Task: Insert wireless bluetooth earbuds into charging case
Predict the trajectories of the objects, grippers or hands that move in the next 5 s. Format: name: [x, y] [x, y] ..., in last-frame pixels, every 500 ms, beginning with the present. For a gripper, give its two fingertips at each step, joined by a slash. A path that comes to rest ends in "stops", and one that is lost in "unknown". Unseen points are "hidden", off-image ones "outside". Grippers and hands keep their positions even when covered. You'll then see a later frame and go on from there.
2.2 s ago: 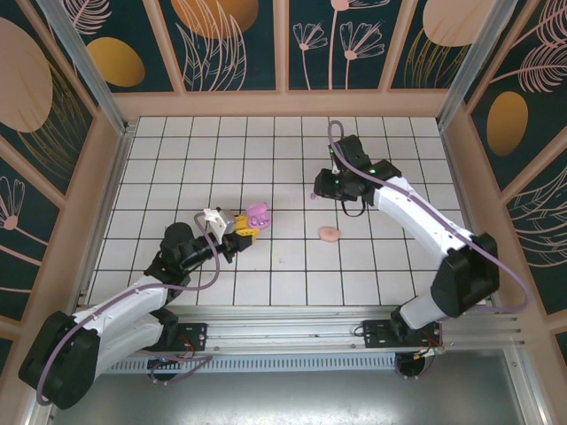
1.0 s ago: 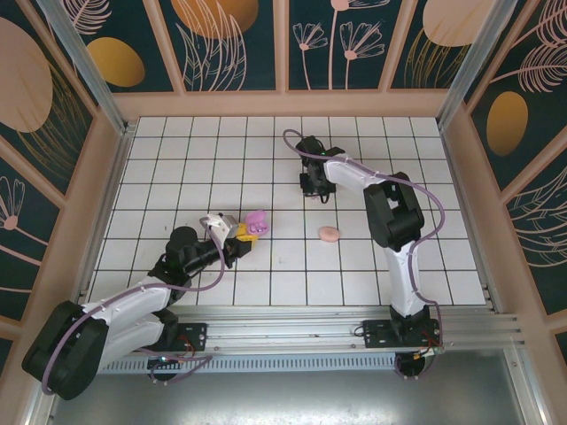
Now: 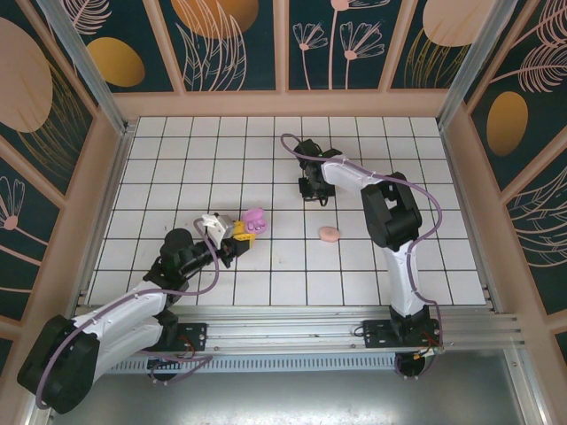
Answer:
purple earbud charging case: [255, 220] [256, 222] [265, 220] [269, 223] [269, 222] [269, 221] [268, 220] stops
robot's left gripper: [249, 226]/[253, 232] [249, 228]/[254, 234] [258, 226]/[262, 232] [263, 227]/[266, 234] [264, 226]/[266, 233] [264, 223]/[266, 230] [263, 223]/[265, 230] [263, 223]/[265, 230] [263, 223]/[265, 230] [261, 222]/[264, 229] [257, 218]/[261, 226]
robot's right gripper: [310, 196]/[314, 196] [303, 192]/[307, 192] [285, 188]/[288, 188] [272, 204]/[273, 203] [273, 219]/[275, 218] [271, 218]/[273, 217] [270, 220]/[273, 217] [269, 221]/[275, 217] [272, 207]/[279, 202] [262, 202]/[268, 198] [279, 218]/[288, 212]

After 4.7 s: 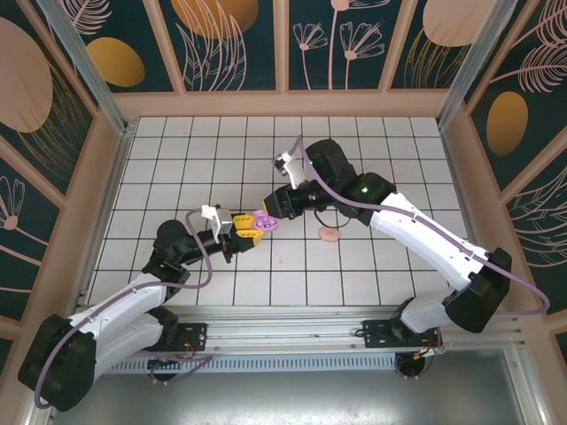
purple earbud charging case: [266, 221] [263, 218] [261, 217] [260, 214] [258, 200] [256, 189] [258, 196] stops
robot's left gripper: [259, 222]/[262, 229] [257, 218]/[261, 225] [255, 216]/[258, 223] [253, 215]/[256, 223] [227, 198]/[248, 216] [200, 204]/[227, 212] [192, 214]/[220, 219] [194, 212]/[225, 218] [171, 205]/[203, 203] [151, 201]/[184, 195] [147, 205]/[178, 197]
robot's right gripper: [261, 206]/[265, 202] [289, 208]/[299, 202] [264, 208]/[273, 209] [262, 211]/[263, 212] [269, 186]/[271, 188] [253, 183]/[256, 184] [258, 189]/[262, 191] [254, 182]/[273, 188] [283, 164]/[311, 163] [368, 177]/[399, 181] [388, 192]/[419, 197]

